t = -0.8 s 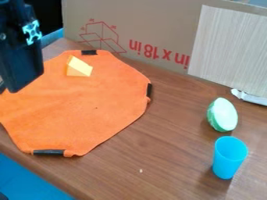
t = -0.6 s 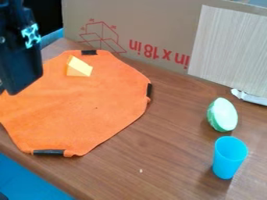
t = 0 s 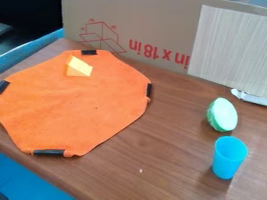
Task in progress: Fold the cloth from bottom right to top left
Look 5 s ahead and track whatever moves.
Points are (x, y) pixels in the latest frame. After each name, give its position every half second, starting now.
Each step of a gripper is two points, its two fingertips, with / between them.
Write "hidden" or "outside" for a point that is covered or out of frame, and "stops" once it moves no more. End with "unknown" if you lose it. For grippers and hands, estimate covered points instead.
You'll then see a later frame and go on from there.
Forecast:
orange cloth: (72, 101) (72, 101) (72, 101) (72, 101) (72, 101) (72, 101) (72, 101) (74, 97) (77, 89) (78, 82) (73, 76)
black robot gripper: outside outside (11, 140)/(19, 137) (29, 152)/(37, 147) (37, 167)/(45, 162) (41, 168)/(48, 161) (45, 169)/(52, 160) (47, 149)/(52, 140) (48, 116)/(50, 109) (49, 82)/(48, 78) (53, 56)/(50, 53)

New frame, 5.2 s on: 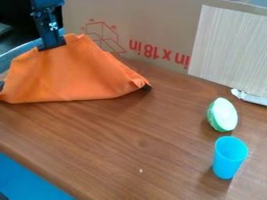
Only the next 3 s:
orange cloth: (71, 73) (68, 69) (68, 66) (69, 67) (71, 70) (75, 73) (76, 74)
black robot gripper: (55, 46)/(50, 44) (59, 40)/(54, 39) (62, 36)/(56, 36) (65, 38)/(59, 38) (65, 44)/(58, 44) (63, 48)/(56, 46) (61, 43)/(55, 42)

